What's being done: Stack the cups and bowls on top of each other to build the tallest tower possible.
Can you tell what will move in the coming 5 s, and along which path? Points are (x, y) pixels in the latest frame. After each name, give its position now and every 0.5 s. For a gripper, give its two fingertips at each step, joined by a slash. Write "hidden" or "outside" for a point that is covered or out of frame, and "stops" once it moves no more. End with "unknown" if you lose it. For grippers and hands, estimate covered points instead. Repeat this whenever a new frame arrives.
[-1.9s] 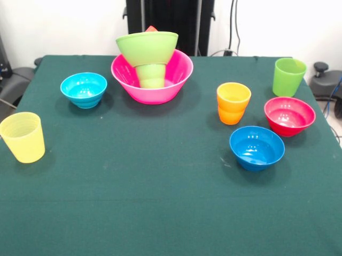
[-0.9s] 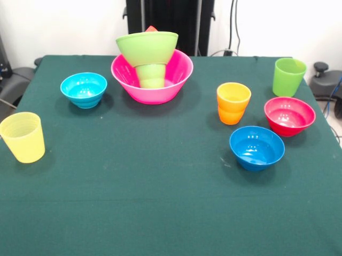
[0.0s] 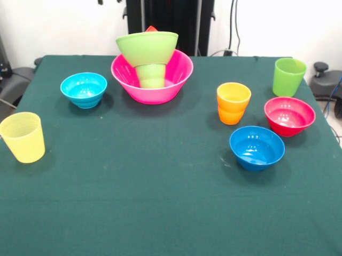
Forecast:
red robot gripper: (100, 4)/(119, 2) (112, 25)/(129, 23) (110, 36)/(128, 34) (103, 38)/(121, 37) (100, 38)/(117, 38) (98, 40)/(116, 40) (97, 41)/(115, 42) (94, 43)/(114, 43) (100, 41)/(120, 38) (101, 44)/(121, 40) (99, 51)/(119, 50)

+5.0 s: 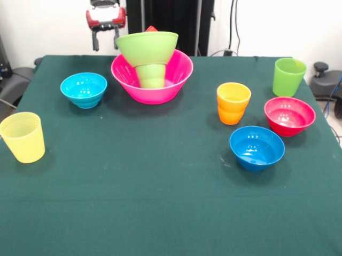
large pink bowl: (152, 76) (176, 84) (177, 86) (174, 87) stops
light green bowl: (148, 48) (176, 55) (183, 59) (181, 63) stops
light green ribbed cup: (151, 78) (177, 86) (175, 87) (169, 90) stops
red cup: (149, 39) (177, 46) (187, 51) (190, 58) stops
red robot gripper: (96, 50)/(117, 49) (121, 59)/(142, 59) (136, 55)/(157, 55) (139, 50)/(158, 46) (135, 46)/(154, 43) (131, 43)/(148, 41) (125, 39)/(141, 37) (124, 41)/(141, 38) (124, 45)/(141, 43) (123, 45)/(140, 42) (122, 35)/(138, 31)

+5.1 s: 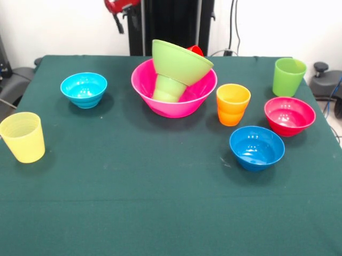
red robot gripper: (122, 33)/(137, 29) (101, 21)/(118, 15) (74, 22)/(94, 21) (70, 27)/(89, 26) (71, 34)/(90, 33) (72, 30)/(93, 29) (84, 39)/(104, 37) (99, 53)/(117, 49) (103, 47)/(121, 40) (102, 36)/(120, 28) (102, 37)/(121, 30)

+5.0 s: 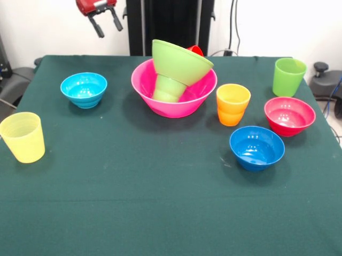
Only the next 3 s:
red robot gripper: (102, 37)/(121, 30) (97, 31)/(116, 25) (103, 33)/(122, 27) (117, 31)/(134, 22) (108, 25)/(125, 16) (61, 28)/(81, 21) (34, 27)/(56, 21)

